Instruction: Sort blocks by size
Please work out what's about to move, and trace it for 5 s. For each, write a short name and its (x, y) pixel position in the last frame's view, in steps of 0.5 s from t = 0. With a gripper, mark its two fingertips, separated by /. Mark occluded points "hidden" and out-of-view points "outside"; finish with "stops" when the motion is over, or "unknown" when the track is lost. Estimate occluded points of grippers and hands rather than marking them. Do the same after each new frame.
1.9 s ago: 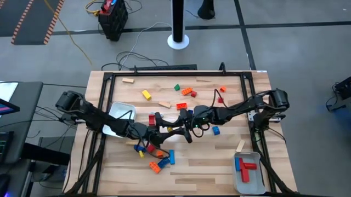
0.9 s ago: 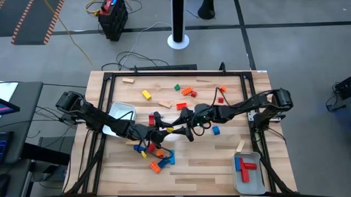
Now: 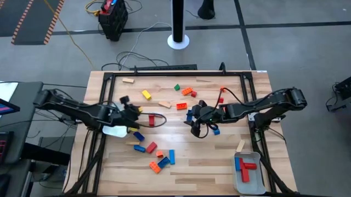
small yellow block: (139, 109) hidden hidden hidden (124, 117) stops
long yellow block: (146, 95) (146, 95) (146, 95) hidden hidden hidden hidden hidden hidden hidden (142, 110)
robot's left gripper: (140, 108)/(141, 110) (129, 114)/(130, 116) (123, 110)/(128, 116) (141, 99)/(143, 106) (148, 95)/(147, 101) (148, 92)/(146, 99) (149, 93)/(146, 99) (149, 94)/(145, 101) (146, 94)/(144, 98) (147, 98)/(146, 102) (139, 103)/(139, 107)
robot's right gripper: (184, 122)/(186, 114) (184, 122)/(186, 114) (184, 121)/(186, 113) (182, 123)/(185, 114) (184, 133)/(186, 124) (184, 134)/(186, 125) (183, 134)/(185, 125) (183, 134)/(185, 126) (183, 134)/(185, 126) (185, 134)/(187, 125) (188, 136)/(189, 127)

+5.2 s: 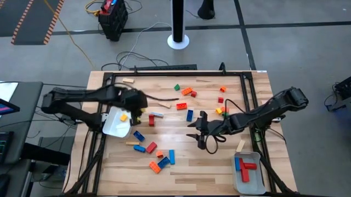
long yellow block: (142, 110) (154, 115) (165, 121) (173, 123) (178, 123) (183, 124) (230, 151) (248, 160) stops
robot's left gripper: (143, 109)/(144, 113) (164, 115)/(165, 120) (171, 121)/(171, 126) (176, 122)/(176, 127) (177, 120)/(177, 126) (170, 116)/(170, 126) (162, 114)/(162, 123) (162, 114)/(162, 123) (161, 113)/(162, 122) (159, 114)/(161, 123) (159, 118)/(160, 127)
robot's right gripper: (186, 136)/(187, 126) (176, 133)/(177, 123) (170, 128)/(172, 117) (170, 129)/(171, 117) (170, 127)/(171, 121) (182, 131)/(183, 125) (235, 162)/(237, 157) (251, 170)/(259, 160) (233, 138)/(241, 130) (224, 120)/(232, 112) (225, 119)/(232, 112)

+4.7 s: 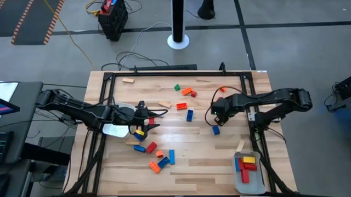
green block: hidden hidden hidden (207, 117) (187, 127) (176, 130) (169, 129) (169, 127) (164, 125) hidden hidden
robot's left gripper: (159, 116)/(160, 124) (159, 117)/(160, 126) (158, 117)/(160, 126) (164, 123)/(163, 132) (174, 124)/(174, 134) (174, 125)/(174, 134) (173, 125)/(174, 131) (173, 125)/(174, 129) (171, 124)/(171, 127) (137, 110)/(138, 113) (118, 111)/(121, 113)
robot's right gripper: (223, 116)/(230, 109) (223, 119)/(229, 112) (225, 118)/(227, 115) (206, 120)/(208, 118) (187, 131)/(187, 128) (173, 131)/(174, 127) (170, 131)/(171, 128) (173, 132)/(174, 126) (183, 133)/(185, 124) (191, 134)/(194, 125) (189, 134)/(192, 125)

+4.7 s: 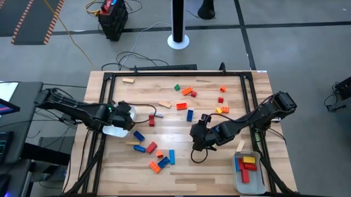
long red block: (151, 120) (151, 120) (151, 120) (151, 120) (151, 120) (151, 120) (153, 120) (159, 117) (166, 114) (175, 112) (182, 111)
robot's left gripper: (127, 111)/(129, 114) (115, 108)/(118, 110) (109, 103)/(111, 105) (111, 102)/(113, 103) (121, 104)/(125, 109) (138, 106)/(140, 111) (151, 112)/(151, 118) (151, 115)/(151, 117) (158, 112)/(158, 113) (173, 106)/(173, 107) (179, 108)/(180, 108)
robot's right gripper: (190, 134)/(193, 125) (188, 134)/(190, 125) (187, 136)/(190, 126) (187, 137)/(190, 127) (187, 137)/(189, 128) (187, 137)/(190, 127) (187, 137)/(189, 128) (187, 138)/(190, 128) (187, 135)/(190, 126) (186, 130)/(188, 121) (184, 120)/(187, 112)

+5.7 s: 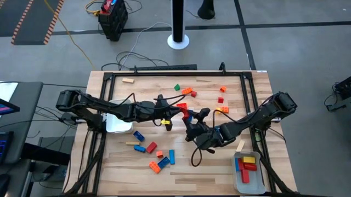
long red block: (184, 113) (184, 114) (184, 115) hidden hidden hidden (245, 176) hidden hidden (242, 183) (242, 182)
robot's left gripper: (181, 109)/(182, 109) (182, 110)/(182, 111) (180, 112)/(181, 116) (166, 117)/(168, 124) (163, 119)/(165, 127) (163, 118)/(165, 126) (163, 118)/(165, 126) (163, 118)/(165, 126) (163, 118)/(165, 126) (161, 118)/(163, 126) (160, 119)/(162, 126)
robot's right gripper: (183, 118)/(187, 109) (182, 114)/(186, 107) (182, 115)/(184, 110) (201, 136)/(203, 130) (239, 156)/(240, 150) (242, 150)/(245, 144) (244, 164)/(246, 158) (246, 166)/(250, 157) (230, 156)/(232, 148) (224, 157)/(225, 150) (232, 156)/(233, 150)

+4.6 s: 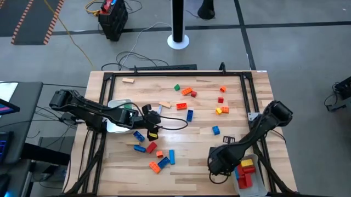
plain wooden plank: hidden hidden hidden (240, 146) (239, 146) hidden (217, 138) hidden hidden hidden hidden
robot's left gripper: (160, 118)/(162, 126) (160, 119)/(162, 126) (160, 118)/(162, 126) (163, 115)/(164, 123) (162, 111)/(163, 119) stops
robot's right gripper: (226, 159)/(226, 152) (233, 155)/(234, 150) (232, 140)/(235, 133) (241, 141)/(246, 136) (244, 146)/(247, 140) (228, 133)/(231, 128) (222, 138)/(222, 131) (223, 136)/(221, 127) (223, 135)/(221, 129) (224, 135)/(221, 126) (223, 134)/(220, 126)

